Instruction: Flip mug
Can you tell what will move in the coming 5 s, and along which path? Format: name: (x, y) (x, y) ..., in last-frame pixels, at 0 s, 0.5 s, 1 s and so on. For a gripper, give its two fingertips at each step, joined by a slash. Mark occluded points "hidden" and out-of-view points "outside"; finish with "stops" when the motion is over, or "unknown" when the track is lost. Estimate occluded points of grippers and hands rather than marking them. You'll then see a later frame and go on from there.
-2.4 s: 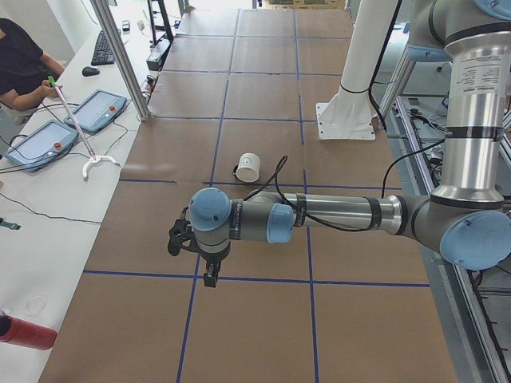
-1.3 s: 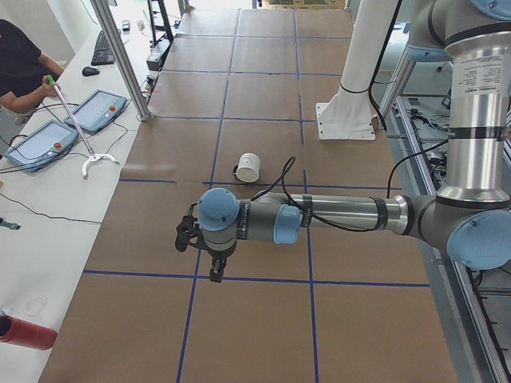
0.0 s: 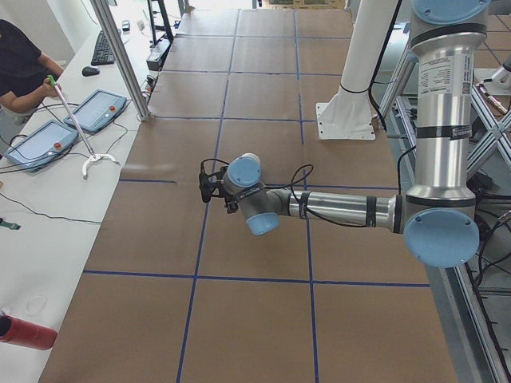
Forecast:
white mug with black handle: (248, 167) (248, 167) (248, 167) (248, 167) (248, 167) (248, 167) (248, 167) (248, 165) (248, 162) (248, 159) (245, 147)
robot's left gripper: (227, 206)/(223, 182) (230, 196)/(228, 173) (230, 183)/(229, 161) (232, 181)/(233, 160) (239, 179)/(241, 159) (245, 177)/(247, 157) (245, 174)/(247, 154) (247, 170)/(248, 155) (248, 165)/(248, 156) (248, 153)/(249, 152) (246, 143)/(246, 141)

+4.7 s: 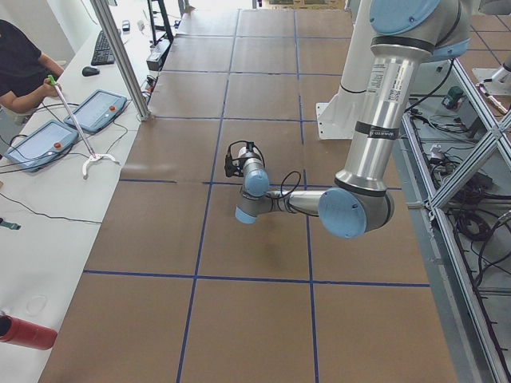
white mug with black handle: (248, 158) (243, 141) (239, 123) (234, 106) (237, 106) (242, 108) (247, 110) stops
robot's left gripper: (248, 150)/(248, 149) (243, 137)/(243, 135) (230, 112)/(229, 111) (229, 100)/(228, 99) (241, 102)/(241, 102) (243, 104)/(243, 103) (245, 105)/(245, 104) (245, 106)/(245, 105) (247, 108)/(246, 106) (249, 108)/(245, 98) (245, 96)/(242, 84)

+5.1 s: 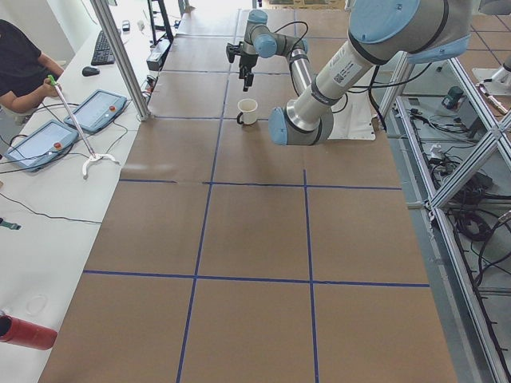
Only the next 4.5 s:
robot's left gripper: (245, 93)/(241, 81) (235, 94)/(233, 81) (219, 117)/(222, 102) (209, 162)/(215, 144) (226, 226)/(233, 202) (245, 272)/(251, 243) (229, 274)/(236, 244) (217, 278)/(225, 248) (228, 289)/(234, 258) (221, 289)/(225, 258)

